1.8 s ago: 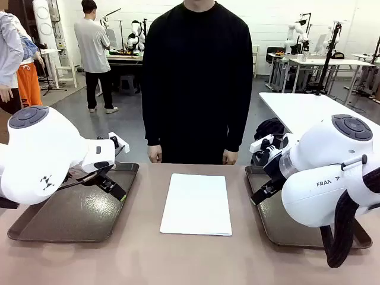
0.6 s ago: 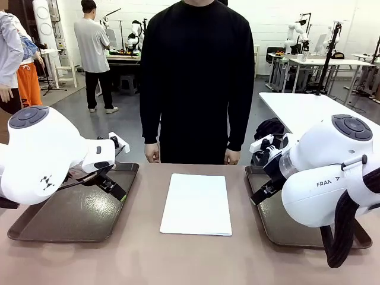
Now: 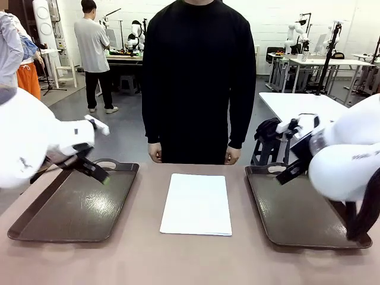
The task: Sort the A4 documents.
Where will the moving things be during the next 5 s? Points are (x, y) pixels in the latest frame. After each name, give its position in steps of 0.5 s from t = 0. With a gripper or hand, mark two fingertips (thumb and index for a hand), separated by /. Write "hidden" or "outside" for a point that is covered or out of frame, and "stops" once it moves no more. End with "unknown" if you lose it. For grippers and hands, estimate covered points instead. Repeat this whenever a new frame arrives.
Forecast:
white A4 sheet: (197, 204) (197, 204) (197, 204) (197, 204) (197, 204) (197, 204) (197, 204) (197, 204) (195, 202) (193, 194) (192, 177)
hand on the left: (160, 159)/(159, 163) (163, 161)/(158, 163) (165, 158)/(160, 161) (167, 157)/(163, 160) (167, 157)/(163, 160) (164, 158)/(160, 161) (168, 165)/(161, 167) (175, 173)/(166, 173) (178, 176)/(167, 178) (175, 171)/(163, 175) (171, 158)/(160, 162)
hand on the right: (226, 160)/(229, 164) (223, 162)/(227, 164) (217, 159)/(220, 162) (211, 157)/(215, 161) (210, 160)/(215, 162) (212, 159)/(217, 162) (215, 159)/(220, 166) (217, 162)/(224, 173) (217, 163)/(223, 177) (213, 162)/(217, 173) (211, 153)/(216, 163)
robot's left gripper: (104, 179)/(83, 168) (78, 139)/(58, 131) (59, 149)/(43, 141) (56, 161)/(41, 152) (55, 158)/(39, 149) stops
robot's right gripper: (298, 167)/(278, 180) (315, 154)/(301, 165) (330, 156)/(317, 166) (332, 159)/(321, 167) (329, 162)/(318, 171) stops

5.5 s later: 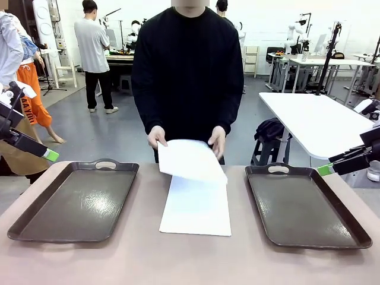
white A4 sheet: (191, 160) (192, 140) (193, 129) (194, 128) (196, 128) (198, 127) (200, 128) (200, 128) (199, 128) stops
hand on the left: (167, 145)/(158, 148) (170, 131)/(162, 135) (162, 128)/(153, 133) (136, 141)/(126, 149) (110, 154)/(99, 165) (106, 155)/(93, 166) (114, 151)/(100, 162) (117, 150)/(102, 161) stops
hand on the right: (209, 143)/(215, 152) (212, 133)/(219, 139) (214, 128)/(221, 131) (215, 127)/(222, 130) (216, 127)/(223, 130) (219, 127)/(227, 130) stops
robot's left gripper: (55, 158)/(39, 149) (55, 158)/(39, 149) (55, 158)/(39, 149) (55, 158)/(39, 149) (55, 158)/(39, 149) (55, 158)/(39, 149) (55, 158)/(39, 149) (75, 154)/(60, 153) (120, 122)/(111, 134) (147, 115)/(141, 131) (169, 113)/(164, 132)

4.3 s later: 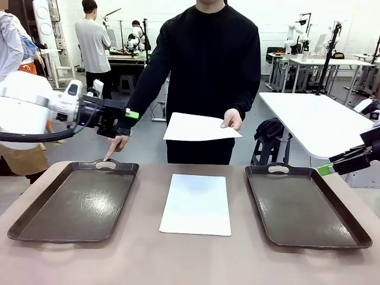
white A4 sheet: (199, 128) (198, 129) (196, 131) (196, 132) (196, 131) (196, 131) (197, 134) (190, 141) (185, 145) (183, 145) (182, 151)
hand on the right: (222, 126)/(230, 129) (220, 127)/(229, 130) (219, 128)/(228, 131) (218, 128)/(228, 131) (219, 128)/(228, 131) (219, 128)/(229, 131) (219, 128)/(229, 131) (223, 137)/(230, 140) (227, 149)/(231, 152) (229, 159)/(232, 161) (229, 160)/(232, 161)
robot's left gripper: (138, 118)/(131, 133) (161, 110)/(155, 128) (175, 118)/(170, 138) (177, 120)/(171, 142) (179, 120)/(177, 134) (182, 129)/(181, 132) (181, 130)/(181, 131) (180, 132)/(180, 132) (180, 132)/(180, 132) (180, 132)/(180, 132) (180, 136)/(180, 136)

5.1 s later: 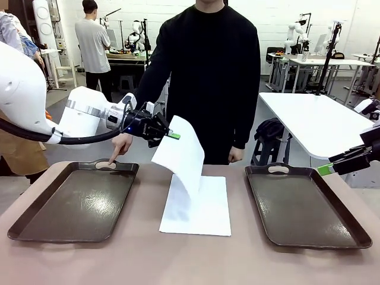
white A4 sheet: (182, 152) (155, 169) (129, 184) (111, 189) (95, 194) (92, 198) (90, 199) stops
hand on the left: (123, 153)/(109, 164) (123, 153)/(109, 164) (123, 152)/(109, 164) (123, 152)/(109, 164) (123, 152)/(108, 164) (122, 151)/(107, 163) (121, 151)/(107, 162) (121, 150)/(106, 161) (132, 149)/(121, 157) (155, 151)/(150, 155) (163, 154)/(159, 158)
robot's left gripper: (179, 140)/(179, 140) (154, 155)/(154, 155) (120, 169)/(120, 169) (97, 180)/(97, 180) (84, 181)/(84, 181) (83, 183)/(83, 183) (78, 188)/(78, 188) (81, 188)/(75, 191) (80, 184)/(64, 190) (80, 182)/(58, 189) (81, 179)/(57, 187)

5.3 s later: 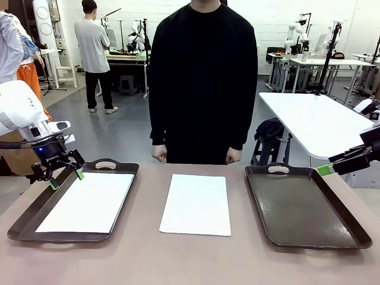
hand on the left: (166, 156)/(162, 160) (166, 155)/(161, 159) (166, 155)/(162, 159) (167, 155)/(163, 159) (167, 155)/(162, 159) (167, 155)/(162, 159) (167, 155)/(162, 159) (166, 156)/(161, 160) (166, 156)/(161, 160) (166, 156)/(161, 160) (161, 148)/(156, 152)
robot's left gripper: (81, 179)/(57, 188) (81, 179)/(57, 188) (81, 179)/(57, 188) (94, 156)/(71, 159) (92, 144)/(71, 145) (98, 139)/(86, 134) (98, 143)/(87, 141) (98, 137)/(86, 136) stops

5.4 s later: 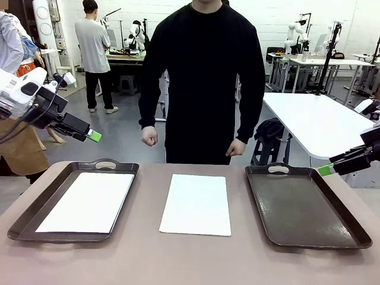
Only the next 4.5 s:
white A4 sheet: (197, 205) (197, 204) (198, 204) (199, 203) (194, 162) (190, 136) (188, 128) (187, 119) (193, 116) (198, 115)
hand on the left: (156, 141)/(151, 145) (161, 152)/(157, 155) (167, 163)/(162, 165) (172, 175)/(168, 176) (165, 150)/(160, 152) (167, 133)/(161, 136) (168, 123)/(162, 127) (168, 113)/(162, 118) (170, 109)/(170, 115) (171, 107)/(176, 115)
hand on the right: (226, 155)/(232, 155) (223, 161)/(230, 163) (221, 168)/(228, 172) (218, 175)/(226, 180) (210, 150)/(219, 155) (212, 130)/(209, 140) (214, 125)/(207, 134) (217, 120)/(209, 128) (222, 118)/(212, 126) (224, 116)/(213, 124)

